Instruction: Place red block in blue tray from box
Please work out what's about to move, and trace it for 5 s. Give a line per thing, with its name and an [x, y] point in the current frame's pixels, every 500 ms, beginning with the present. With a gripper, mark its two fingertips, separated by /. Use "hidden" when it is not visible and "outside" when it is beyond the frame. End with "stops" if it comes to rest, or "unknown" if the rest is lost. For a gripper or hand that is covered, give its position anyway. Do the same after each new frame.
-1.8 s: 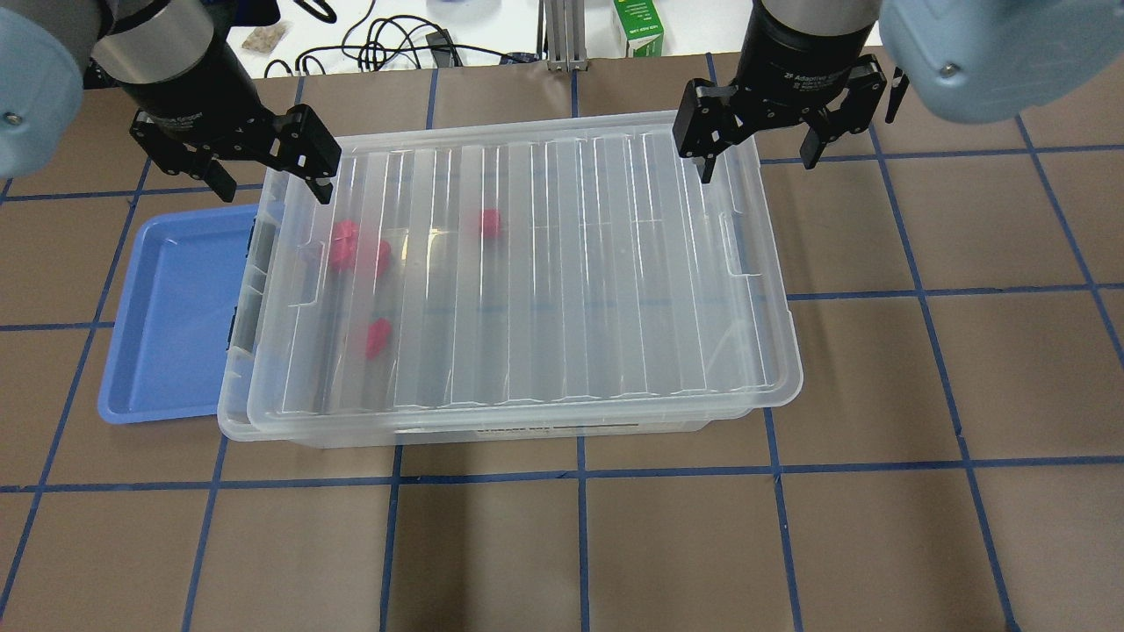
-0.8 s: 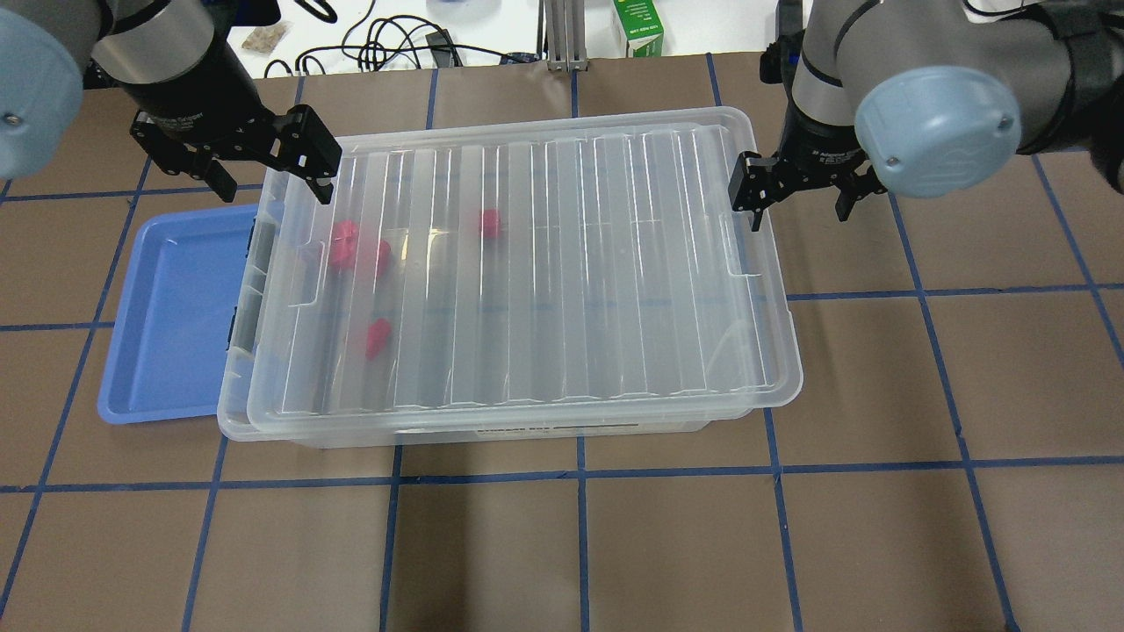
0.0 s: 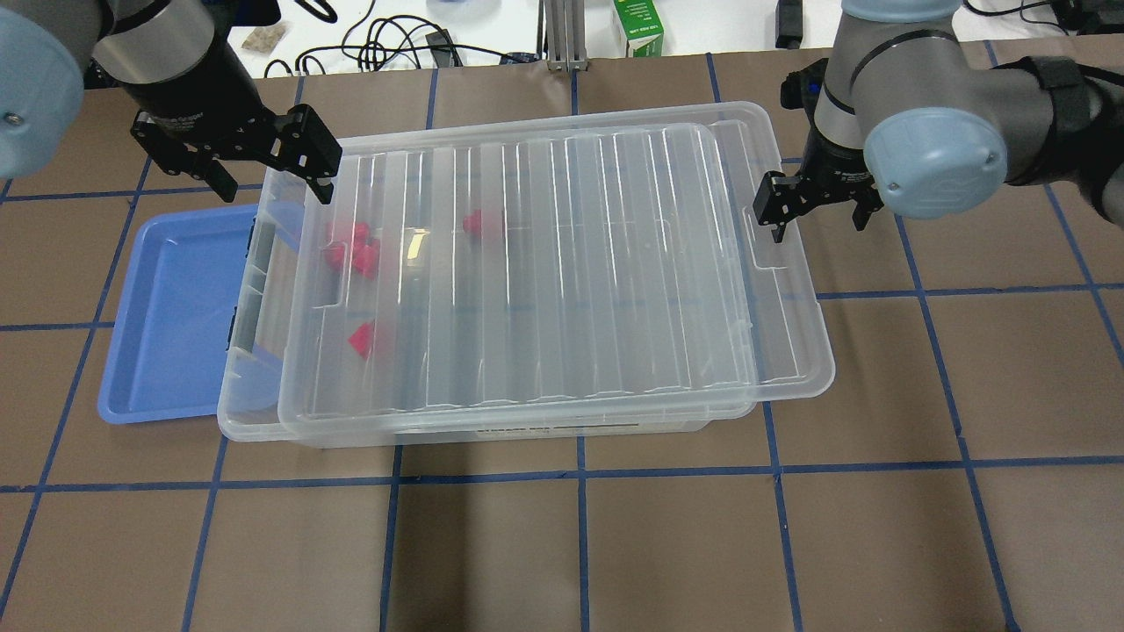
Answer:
clear plastic box lid: [548, 262] [618, 257] [663, 253] [672, 253] stops
red block: [369, 339] [369, 339] [369, 339] [369, 339] [369, 339] [369, 339] [369, 339] [369, 339] [370, 341] [370, 344] [342, 302]
robot's left gripper: [238, 195]/[325, 195] [239, 195]/[325, 195] [239, 195]/[326, 196] [251, 211]/[336, 212] [293, 260]/[365, 265] [327, 308]/[390, 314] [336, 328]/[397, 334] [340, 335]/[399, 340] [343, 341]/[401, 346] [351, 350]/[396, 354] [358, 330]/[381, 333]
robot's right gripper: [777, 238]/[851, 227] [857, 227]/[934, 217] [900, 226]/[980, 213] [913, 218]/[996, 205] [802, 171]/[897, 154] [736, 198]/[836, 194] [754, 197]/[859, 194] [753, 197]/[858, 195] [748, 198]/[853, 196] [748, 189]/[851, 187] [751, 189]/[854, 186]

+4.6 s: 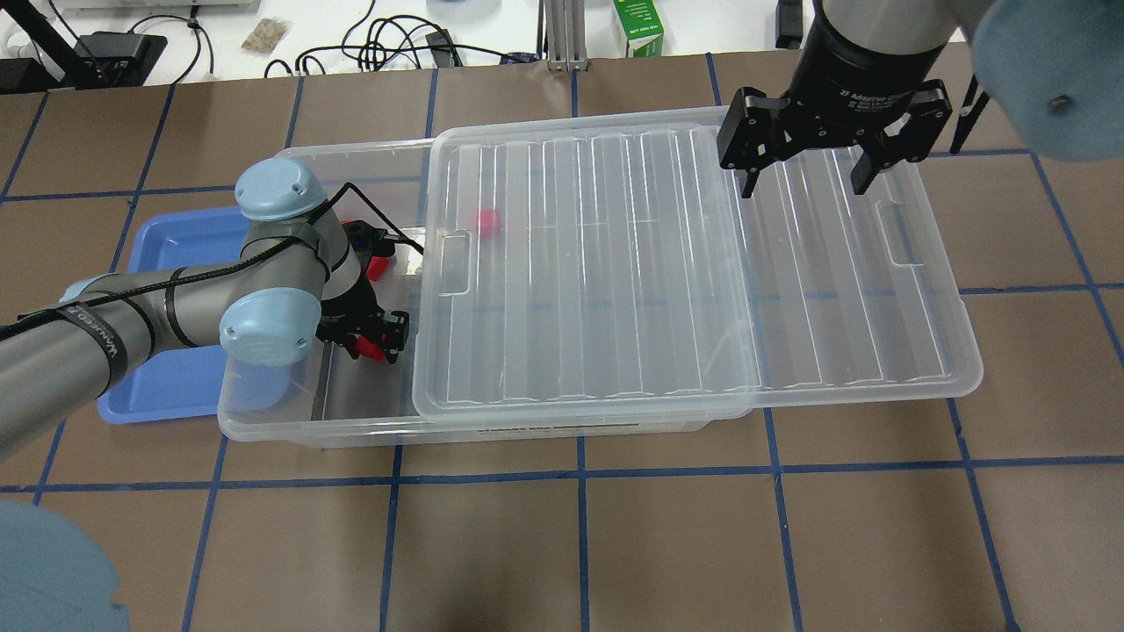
clear plastic box lid: [680, 253] [680, 253] [680, 253] [680, 253] [680, 253] [680, 253] [680, 253] [627, 256] [558, 261] [533, 263] [532, 263]
red block: [371, 344] [337, 295] [302, 246] [193, 229] [166, 256] [187, 301] [202, 314] stops
robot's left gripper: [353, 350]/[394, 354] [356, 324]/[379, 327] [313, 258]/[338, 260] [174, 225]/[202, 225] [143, 272]/[167, 272] [182, 312]/[203, 312] [158, 284]/[204, 286] [136, 190]/[205, 201] [217, 158]/[298, 172] [263, 191]/[347, 195] [264, 184]/[349, 185]
robot's right gripper: [748, 189]/[851, 186] [751, 189]/[855, 186] [786, 176]/[890, 171] [951, 162]/[1055, 147] [1033, 230]/outside [984, 269]/[1066, 264] [963, 268]/[1041, 263] [899, 258]/[976, 255] [814, 257]/[892, 258] [795, 248]/[874, 247] [773, 179]/[863, 181]

